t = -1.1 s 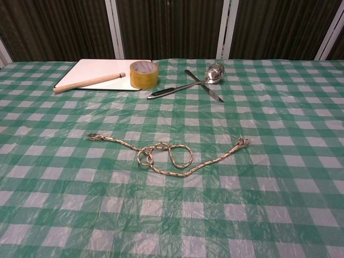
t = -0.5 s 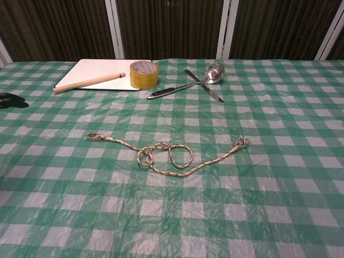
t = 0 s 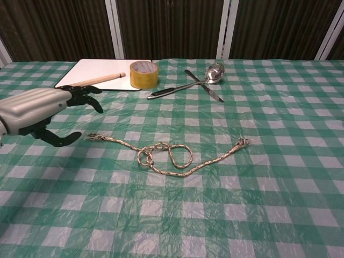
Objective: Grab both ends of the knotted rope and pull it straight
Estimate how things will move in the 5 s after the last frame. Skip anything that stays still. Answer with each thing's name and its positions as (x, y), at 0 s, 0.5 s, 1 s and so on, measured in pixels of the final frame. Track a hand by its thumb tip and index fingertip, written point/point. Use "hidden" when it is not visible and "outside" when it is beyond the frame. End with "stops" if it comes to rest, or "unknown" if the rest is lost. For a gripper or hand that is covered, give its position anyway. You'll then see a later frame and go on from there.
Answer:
beige braided rope: (168, 155) (168, 155) (167, 155) (166, 155) (162, 154) (156, 154) (154, 153) (153, 153) (152, 151) (158, 145) (176, 136)
left robot hand: (81, 134)/(102, 112) (102, 137)/(113, 128) (102, 140)/(108, 135) (96, 139)/(97, 137) (84, 140)/(85, 137) (71, 141)/(73, 138) (69, 140)/(70, 137) (67, 140)/(68, 137) (64, 138)/(65, 136) (51, 135)/(53, 132) (30, 130)/(31, 128)
right robot hand: outside outside outside outside outside (270, 145)/(247, 125) (239, 150)/(229, 139) (234, 149)/(232, 145) (238, 147)/(236, 144) (265, 137)/(263, 134) (320, 122)/(318, 118)

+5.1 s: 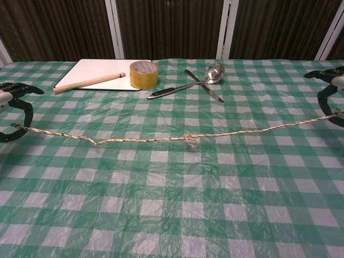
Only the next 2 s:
beige braided rope: (180, 134) (191, 134) (195, 140) (198, 145) (199, 148)
left robot hand: (25, 130)/(26, 127) (25, 133)/(26, 130) (28, 136)/(29, 133) (30, 137)/(38, 121) (29, 137)/(46, 99)

